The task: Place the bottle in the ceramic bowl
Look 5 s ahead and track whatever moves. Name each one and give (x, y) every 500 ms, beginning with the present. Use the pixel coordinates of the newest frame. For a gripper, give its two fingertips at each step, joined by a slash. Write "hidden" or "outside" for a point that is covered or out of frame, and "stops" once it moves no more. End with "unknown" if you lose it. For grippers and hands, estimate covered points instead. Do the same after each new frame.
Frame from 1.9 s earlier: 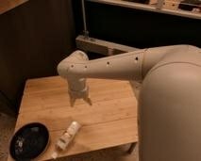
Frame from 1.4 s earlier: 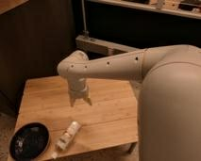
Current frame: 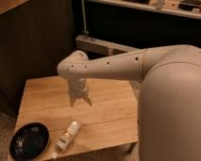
robot's right gripper: (70, 105)/(90, 103) (72, 101)/(91, 101) (76, 96)/(93, 101) (78, 99)/(96, 106) (80, 100)/(98, 108) (79, 100)/(97, 108) (74, 105)/(93, 114) (73, 110)/(91, 119) (69, 114)/(87, 121) (66, 116)/(84, 123) (64, 120)/(83, 125)

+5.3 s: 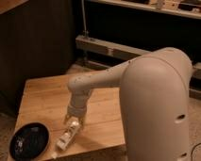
clear plastic bottle with white label and cap: (67, 138) (67, 138) (67, 138) (67, 139) (68, 140) (67, 140) (63, 135) (54, 128) (45, 128) (39, 132) (37, 134)
robot's right gripper: (63, 123)/(82, 127) (63, 125)/(81, 130) (63, 124)/(81, 129) (64, 126)/(82, 131) (69, 129)/(77, 131) (71, 129)/(73, 129) (70, 125)/(72, 125) (64, 115)/(65, 115) (51, 116)/(52, 116) (46, 116)/(47, 117) (36, 118)/(44, 119)

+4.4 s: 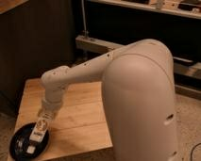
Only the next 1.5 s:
clear plastic bottle with white label and cap: (39, 132) (37, 134) (35, 136) (34, 138)
robot's right gripper: (47, 117)/(49, 117) (39, 117)/(44, 118) (28, 121)/(48, 123) (25, 121)/(51, 124)

